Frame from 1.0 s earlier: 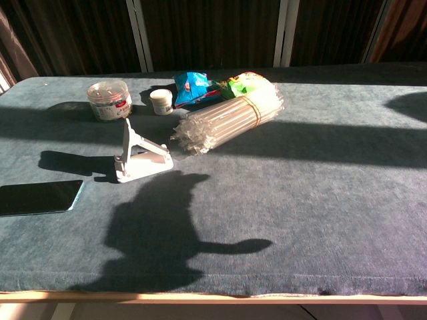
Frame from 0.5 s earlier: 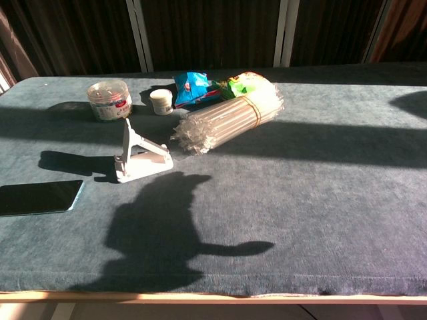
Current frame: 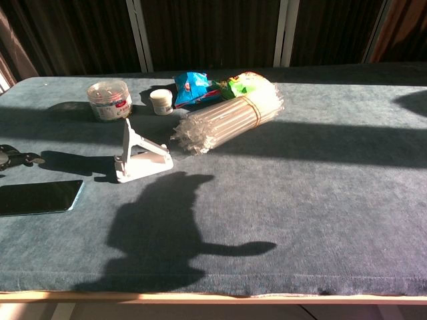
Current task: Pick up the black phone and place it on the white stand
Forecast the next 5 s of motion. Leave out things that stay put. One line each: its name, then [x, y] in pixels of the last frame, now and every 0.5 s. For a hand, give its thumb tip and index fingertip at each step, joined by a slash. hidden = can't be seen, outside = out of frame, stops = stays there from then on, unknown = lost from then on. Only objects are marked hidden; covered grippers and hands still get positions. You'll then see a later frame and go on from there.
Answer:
black phone with blue edges: [35, 198] [35, 198] [34, 200] [33, 198] [36, 195] [38, 168] [43, 124] [65, 103] [93, 111] [108, 121] [113, 125]
five-fingered robot hand: [0, 212]/[43, 161] [31, 217]/[73, 167] [39, 216]/[72, 177] [41, 214]/[71, 179] [45, 211]/[74, 175] [43, 183]/[62, 141] [44, 127]/[38, 82] [63, 101]/[45, 57] [92, 109]/[79, 71] [107, 118]/[97, 84] [113, 122]/[104, 88]

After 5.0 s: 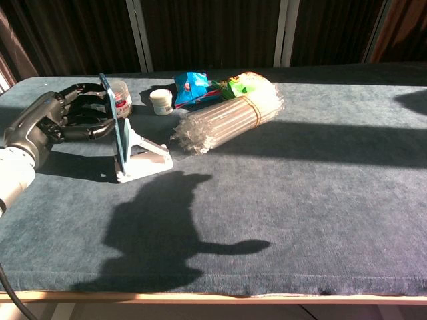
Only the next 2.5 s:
black phone with blue edges: [113, 125] [116, 128] [116, 129] [121, 129] [124, 128] [126, 128]
five-fingered robot hand: [113, 122]/[104, 88] [117, 126]/[107, 92] [117, 127]/[107, 93] [120, 131]/[108, 94] [115, 131]/[101, 87] [105, 125]/[94, 77]

